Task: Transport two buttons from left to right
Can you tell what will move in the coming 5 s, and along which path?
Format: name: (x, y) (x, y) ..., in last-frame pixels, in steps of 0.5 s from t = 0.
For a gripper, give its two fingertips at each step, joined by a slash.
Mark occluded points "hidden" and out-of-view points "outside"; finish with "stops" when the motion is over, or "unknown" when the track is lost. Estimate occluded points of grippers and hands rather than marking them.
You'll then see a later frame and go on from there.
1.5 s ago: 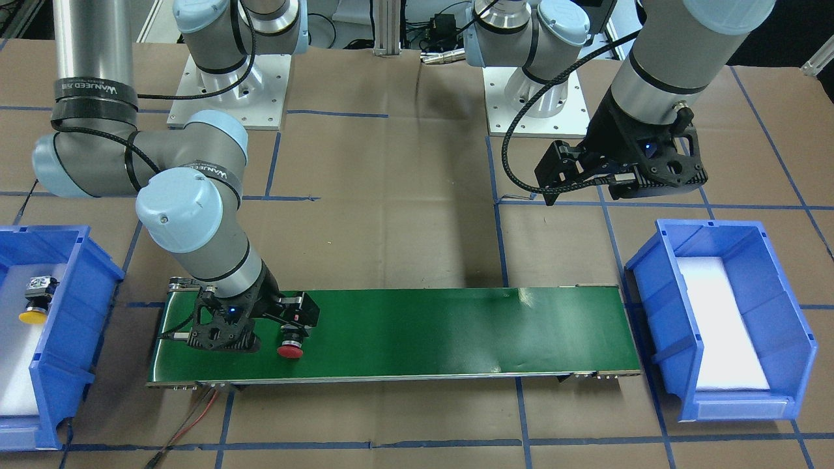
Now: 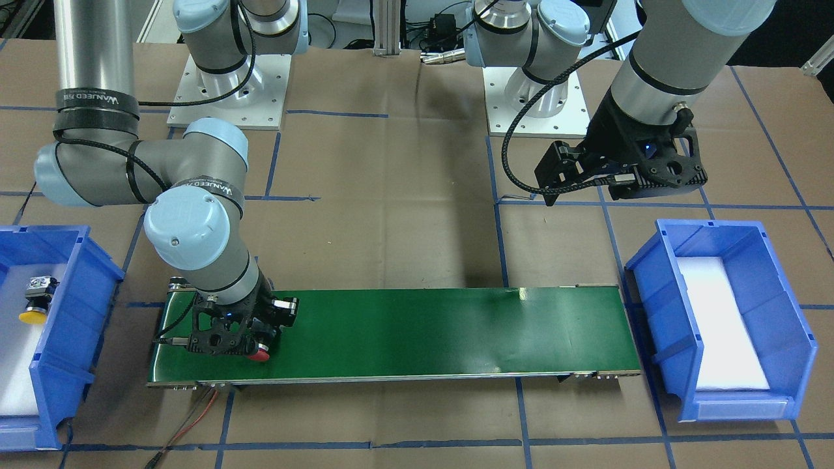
red push button: (262, 345) (211, 336) hidden hidden hidden hidden (16, 360) (18, 359) stops
robot's right gripper: (280, 327)/(256, 325) (245, 319)/(219, 318) (76, 292)/(44, 294) outside outside (17, 353)/outside (37, 347)/(11, 352) (37, 348)/(10, 353) (43, 346)/(4, 354) (24, 342)/outside (8, 297)/outside

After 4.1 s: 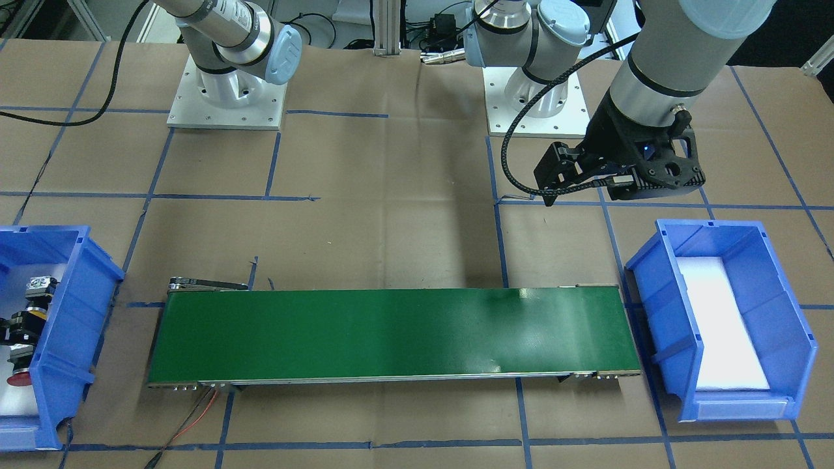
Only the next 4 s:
robot's right gripper: (44, 346)/outside (21, 339)/outside (7, 287)/outside (103, 204)/(28, 226) (197, 174)/(127, 178) (230, 172)/(165, 159) (228, 168)/(161, 154) (229, 164)/(162, 152) (236, 162)/(169, 152)

